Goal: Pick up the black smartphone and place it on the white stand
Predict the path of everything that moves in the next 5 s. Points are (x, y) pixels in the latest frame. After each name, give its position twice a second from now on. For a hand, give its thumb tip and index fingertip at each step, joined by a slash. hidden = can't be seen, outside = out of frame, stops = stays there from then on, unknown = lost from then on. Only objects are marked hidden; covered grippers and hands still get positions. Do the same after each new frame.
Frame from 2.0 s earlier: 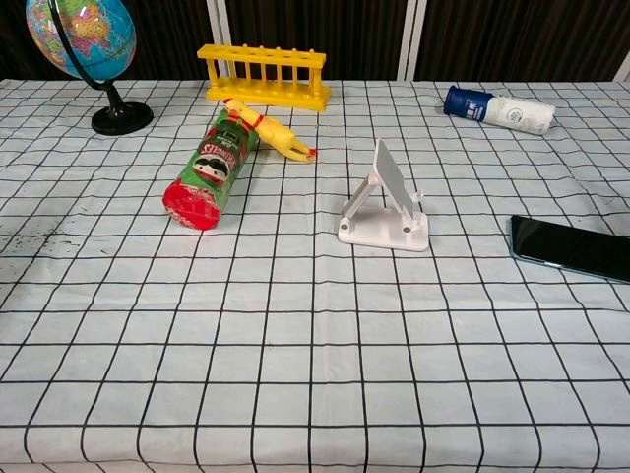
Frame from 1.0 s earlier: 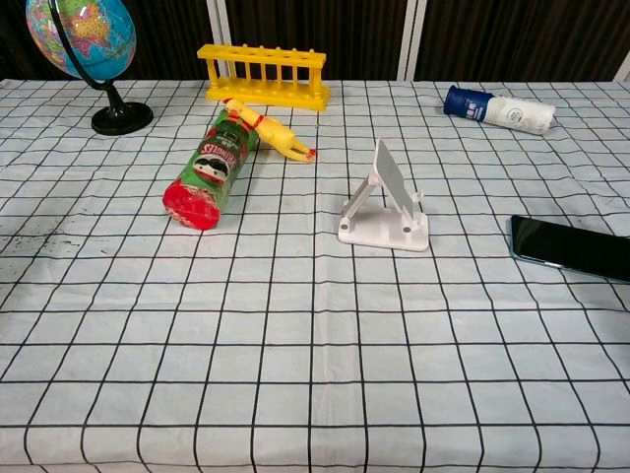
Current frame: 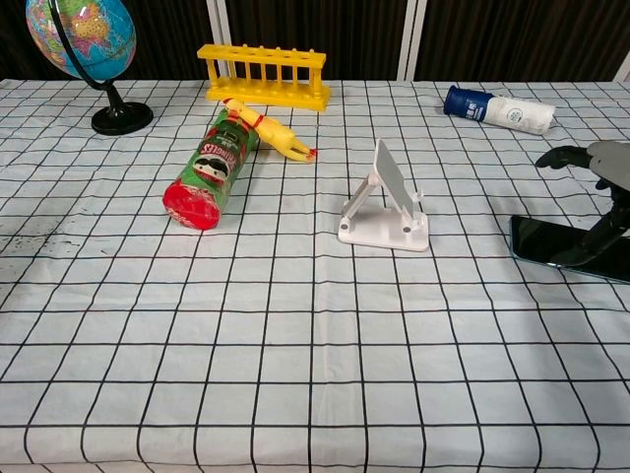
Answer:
black smartphone: (581, 250) (581, 250) (581, 250) (581, 250) (581, 250) (581, 251) (584, 252) (585, 246) (578, 215) (521, 161) (465, 126)
black robot hand: (551, 260)/(537, 165) (556, 270)/(541, 184) (565, 275)/(550, 194) (568, 275)/(555, 205) (567, 278)/(557, 212) (565, 280)/(557, 218) (568, 279)/(560, 227) (572, 273)/(564, 220) (561, 236)/(558, 185) (507, 167)/(509, 130) (453, 124)/(462, 96)

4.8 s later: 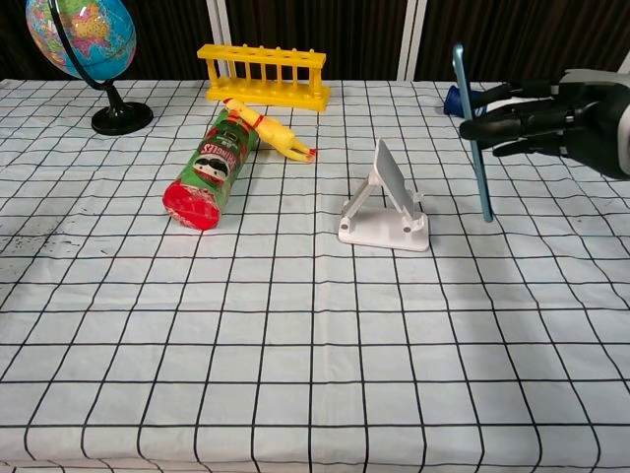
black smartphone: (474, 133) (452, 115) (435, 123) (424, 129) (417, 133) (412, 135) (411, 138) (410, 143) stops
black robot hand: (462, 130)/(469, 102) (441, 116)/(452, 87) (424, 126)/(436, 95) (413, 130)/(427, 101) (407, 133)/(421, 104) (402, 135)/(416, 107) (399, 141)/(415, 110) (397, 148)/(412, 114) (396, 150)/(411, 115) stops

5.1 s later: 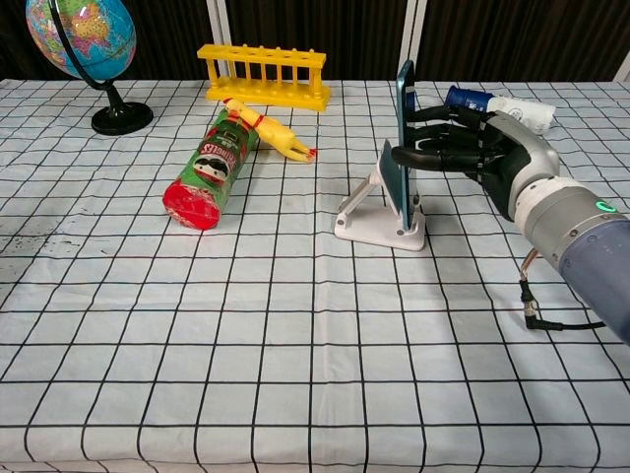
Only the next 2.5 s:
black smartphone: (406, 146) (401, 151) (391, 154) stops
black robot hand: (393, 153)/(408, 116) (388, 159)/(402, 122) (385, 157)/(407, 112) (388, 160)/(426, 102) (421, 165)/(464, 99) (484, 173)/(519, 92)

